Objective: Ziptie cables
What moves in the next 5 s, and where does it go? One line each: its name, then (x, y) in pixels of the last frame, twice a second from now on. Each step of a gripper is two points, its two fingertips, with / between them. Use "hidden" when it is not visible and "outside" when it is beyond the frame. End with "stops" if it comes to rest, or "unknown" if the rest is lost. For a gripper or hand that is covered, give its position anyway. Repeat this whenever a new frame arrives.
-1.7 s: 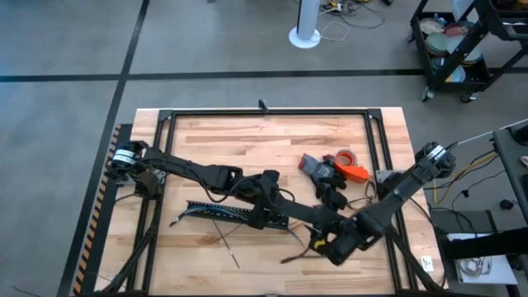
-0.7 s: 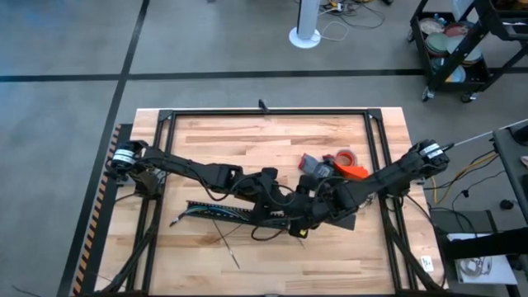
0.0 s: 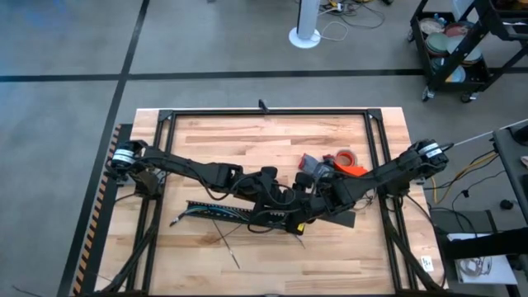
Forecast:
black slotted cable duct: (238, 214) (238, 214) (238, 214) (238, 214) (238, 214) (237, 214) (236, 214) (235, 214) (220, 212) stops
flat black duct cover: (297, 204) (301, 207) (311, 215) (329, 229) (340, 232) (343, 233) (342, 235) (340, 238) (332, 237) (325, 239) (324, 238)
blue and black cable bundle: (233, 215) (233, 215) (233, 215) (233, 215) (233, 215) (233, 215) (232, 215) (231, 215) (217, 213) stops
left gripper: (292, 196)/(289, 210) (273, 188)/(266, 211) (250, 182)/(242, 212) (255, 184)/(246, 215) (269, 197)/(263, 224) (273, 207)/(268, 229) (274, 211)/(271, 229) (276, 214)/(273, 229) (260, 212)/(257, 226) stops
right gripper: (299, 197)/(295, 211) (302, 201)/(298, 215) (310, 208)/(306, 222) (325, 219)/(319, 234) (334, 221)/(328, 236) (337, 222)/(330, 237) (335, 224)/(329, 239) (334, 227)/(328, 242) (326, 227)/(321, 242) (318, 229)/(314, 244) (318, 229)/(314, 243)

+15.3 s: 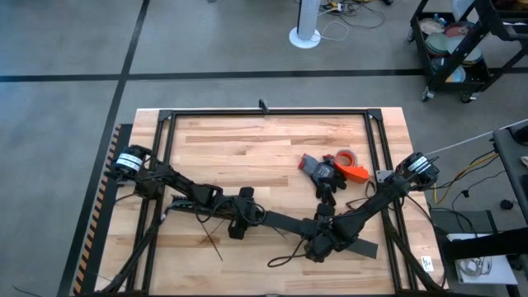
flat black duct cover: (319, 234) (318, 233) (317, 235) (317, 233) (314, 230) (312, 232) (313, 230) (311, 229) stops
right gripper: (312, 224)/(308, 239) (309, 224)/(306, 239) (309, 225)/(305, 240) (309, 224)/(305, 238) (305, 221)/(303, 236) (304, 222)/(301, 237) (304, 220)/(301, 235) (303, 220)/(300, 235) (301, 219)/(299, 234) stops

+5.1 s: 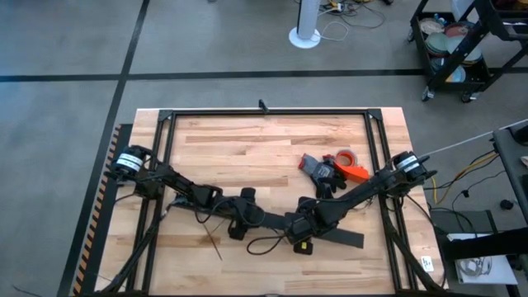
black slotted cable duct: (224, 212) (224, 211) (225, 211) (227, 211) (228, 213) (228, 219) (229, 225) (229, 227) stops
flat black duct cover: (307, 229) (306, 230) (307, 228) (309, 222) (311, 217) (314, 216) (317, 218) (318, 222) (320, 227) stops
blue and black cable bundle: (220, 213) (221, 212) (222, 211) (223, 212) (224, 214) (225, 222) (226, 227) (226, 229) stops
left gripper: (262, 213)/(257, 227) (254, 210)/(249, 225) (250, 208)/(245, 224) (253, 208)/(250, 223) (257, 208)/(255, 223) (261, 212)/(261, 227) (262, 215)/(262, 231) (257, 218)/(256, 236) (252, 220)/(250, 241) stops
right gripper: (299, 220)/(295, 235) (297, 220)/(294, 235) (295, 218)/(292, 233) (293, 213)/(291, 228) (291, 210)/(291, 225) (292, 211)/(292, 226) (289, 213)/(290, 228) (283, 216)/(284, 232) (276, 220)/(278, 237) (293, 218)/(293, 236) (296, 220)/(296, 236)

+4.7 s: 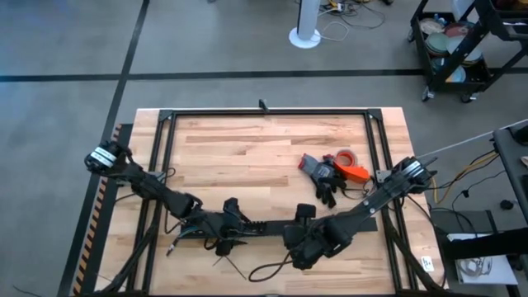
left gripper: (252, 221)/(248, 243) (255, 221)/(253, 243) (255, 222)/(253, 240) (254, 223)/(253, 238) (255, 222)/(255, 237) (256, 221)/(256, 236) (258, 221)/(258, 237) (260, 222)/(259, 237) (261, 222)/(260, 237) (265, 222)/(264, 243) (264, 217)/(259, 243)

